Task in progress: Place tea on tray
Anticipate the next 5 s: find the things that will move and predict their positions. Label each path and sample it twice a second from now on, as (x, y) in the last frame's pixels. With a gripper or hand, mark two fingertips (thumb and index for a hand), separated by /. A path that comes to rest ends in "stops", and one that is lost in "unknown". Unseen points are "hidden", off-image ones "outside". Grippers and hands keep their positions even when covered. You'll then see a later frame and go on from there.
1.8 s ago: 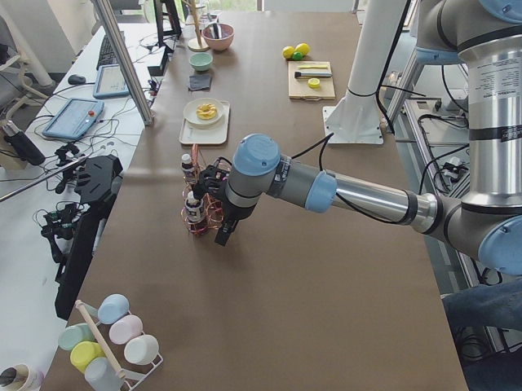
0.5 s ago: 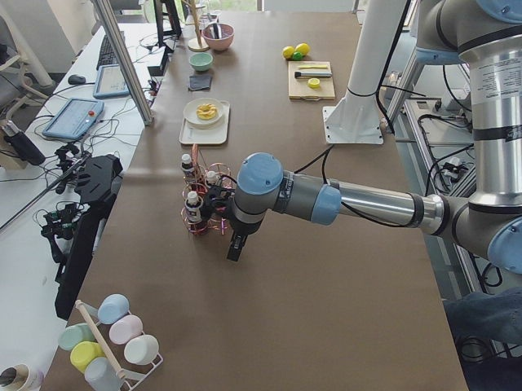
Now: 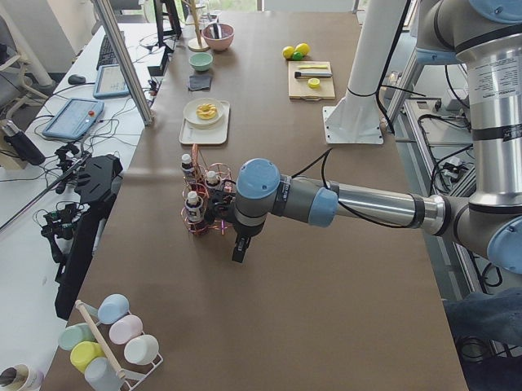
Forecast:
hand on the left: outside outside outside outside outside (27, 82)/(24, 88) (26, 73)/(23, 78) (24, 72)/(20, 77) (25, 71)/(22, 76) (27, 70)/(24, 75) outside
hand on the right: outside outside outside outside outside outside (97, 33)/(105, 34) (100, 37)/(106, 38) (100, 35)/(106, 37) (100, 34)/(106, 36) (89, 38)/(94, 40)
robot's left gripper: (239, 255)/(248, 228) (238, 240)/(245, 213) (226, 210)/(234, 187) (217, 190)/(225, 169) (217, 183)/(225, 165) (215, 186)/(224, 169) (211, 186)/(219, 169) (206, 183)/(214, 167) (205, 183)/(211, 169) (206, 183)/(211, 173) (207, 181)/(210, 174)

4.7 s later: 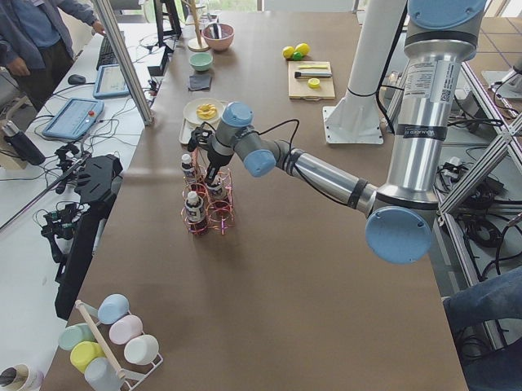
tea bottle with white cap: (215, 192) (221, 182) (227, 171) (234, 159) (247, 133) (259, 110) (267, 104) (273, 102) (275, 106) (277, 108) (277, 110)
hand on the left: (28, 70)/(24, 75) outside outside outside outside outside outside (19, 57)/(16, 63) outside outside outside
hand on the right: (100, 33)/(106, 35) (81, 41)/(86, 44) (62, 49)/(66, 54) (43, 57)/(46, 63) (35, 52)/(39, 57) (46, 48)/(50, 54) (56, 45)/(59, 51) (62, 44)/(64, 49) (49, 49)/(53, 54) (7, 68)/(10, 72) outside
robot's left gripper: (207, 184)/(211, 174) (207, 177)/(210, 170) (203, 157)/(206, 149) (222, 148)/(224, 140) (236, 116)/(238, 108) (248, 94)/(249, 88) (260, 86)/(260, 81) (267, 87)/(267, 83) (271, 92)/(271, 87) stops

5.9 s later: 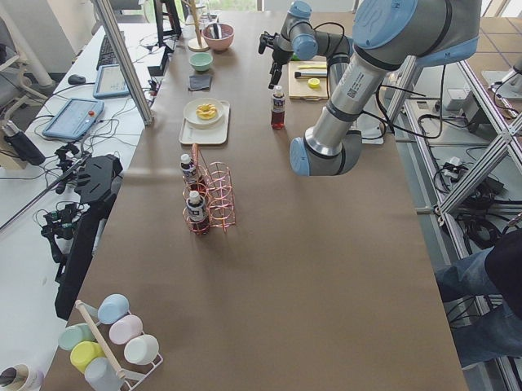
tea bottle with white cap: (278, 109) (278, 109) (278, 109) (278, 109) (278, 109) (278, 109) (278, 109) (273, 109) (262, 108) (252, 107) (220, 109)
robot's left gripper: (269, 89)/(271, 76) (255, 97)/(259, 83) (242, 120)/(249, 104) (227, 150)/(236, 133) (220, 172)/(230, 152) (219, 177)/(228, 157) (219, 178)/(228, 158) (219, 177)/(228, 157) (220, 177)/(229, 156) (219, 178)/(228, 157) (221, 197)/(229, 173)
robot's right gripper: outside (264, 1)/outside (265, 22)/(264, 19) (272, 53)/(272, 48) (275, 76)/(274, 69) (276, 90)/(275, 82) (277, 94)/(276, 86) (279, 97)/(277, 89) (279, 96)/(278, 92) (261, 92)/(260, 89) (218, 94)/(219, 90)

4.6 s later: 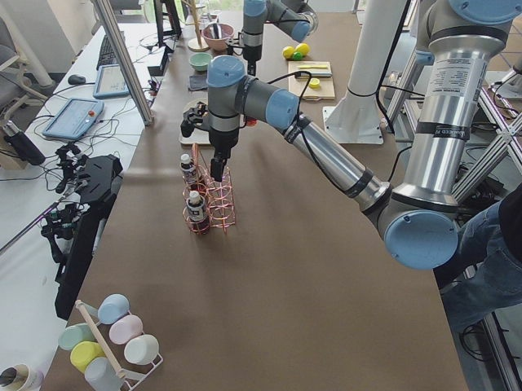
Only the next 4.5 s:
tea bottle with white cap: (250, 107) (214, 110) (208, 113) (204, 116) stops
robot's left gripper: (219, 180)/(227, 159) (223, 200)/(230, 176) (232, 208)/(239, 183) (234, 209)/(240, 183) (234, 207)/(240, 181) (238, 208)/(241, 181) (240, 212)/(243, 185) (238, 213)/(243, 187) (243, 224)/(247, 197) (246, 233)/(249, 205)
robot's right gripper: (254, 92)/(254, 88) (213, 95)/(214, 91) (198, 103)/(200, 99) (198, 105)/(200, 101) (197, 105)/(199, 96) (193, 84)/(196, 74) (212, 45)/(212, 38) (238, 17)/(236, 11) (258, 3)/outside (264, 1)/outside

